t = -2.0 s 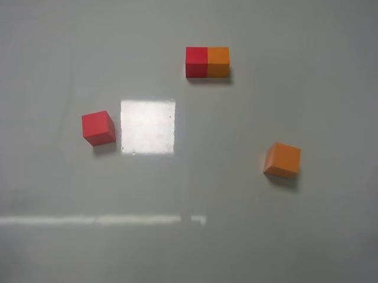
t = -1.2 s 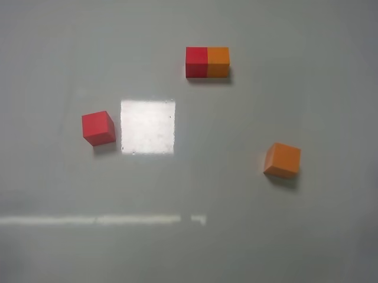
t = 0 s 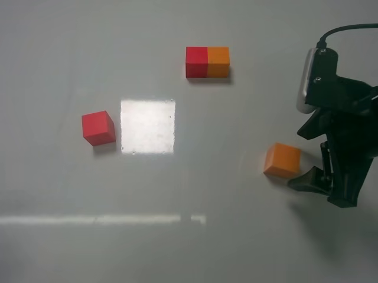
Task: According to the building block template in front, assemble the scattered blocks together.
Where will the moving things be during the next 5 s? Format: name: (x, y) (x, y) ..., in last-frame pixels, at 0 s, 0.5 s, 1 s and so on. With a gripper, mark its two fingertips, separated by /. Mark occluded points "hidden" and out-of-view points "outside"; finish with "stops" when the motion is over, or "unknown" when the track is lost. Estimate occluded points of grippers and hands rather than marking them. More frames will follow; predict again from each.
orange cube: (282, 160) (282, 160) (279, 158) (237, 129) (175, 125) (152, 123) (141, 125) (130, 127) (122, 126) (120, 121) (119, 121)
black robot gripper: (288, 184)/(298, 133) (277, 184)/(286, 139) (276, 175)/(283, 146) (235, 148)/(240, 116) (177, 139)/(175, 109) (156, 137)/(151, 108) (144, 137)/(138, 110) (132, 138)/(125, 111) (123, 137)/(117, 111) (122, 134)/(115, 106) (117, 140)/(108, 100)

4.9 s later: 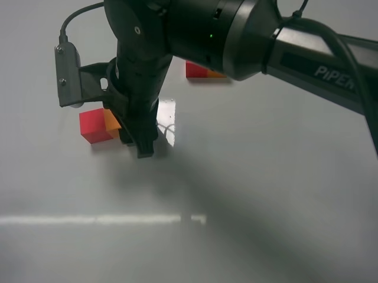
orange cube: (119, 121) (118, 121) (118, 121) (118, 121) (119, 122) (118, 126) (125, 128) (162, 118) (192, 117) (202, 121) (211, 125)
red cube: (96, 126) (95, 126) (94, 126) (94, 126) (95, 127) (94, 129) (101, 132) (136, 120) (166, 118) (176, 122) (186, 125)
black robot gripper: (122, 141)/(112, 101) (102, 137)/(94, 97) (96, 139)/(89, 102) (96, 142)/(90, 108) (97, 144)/(91, 113) (96, 141)/(92, 116) (103, 143)/(98, 118) (140, 135)/(140, 107) (171, 135)/(173, 105) (180, 138)/(181, 108) (189, 141)/(190, 111)

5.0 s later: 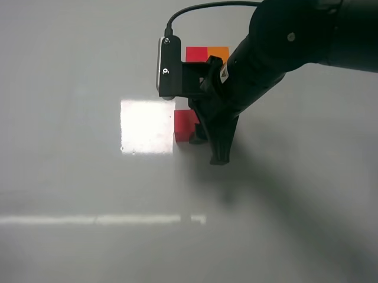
black robot gripper: (190, 141)/(191, 111) (189, 143)/(190, 113) (189, 147)/(191, 104) (196, 143)/(197, 99) (205, 139)/(205, 95) (203, 136)/(206, 90) (293, 100)/(300, 56) outside outside outside outside

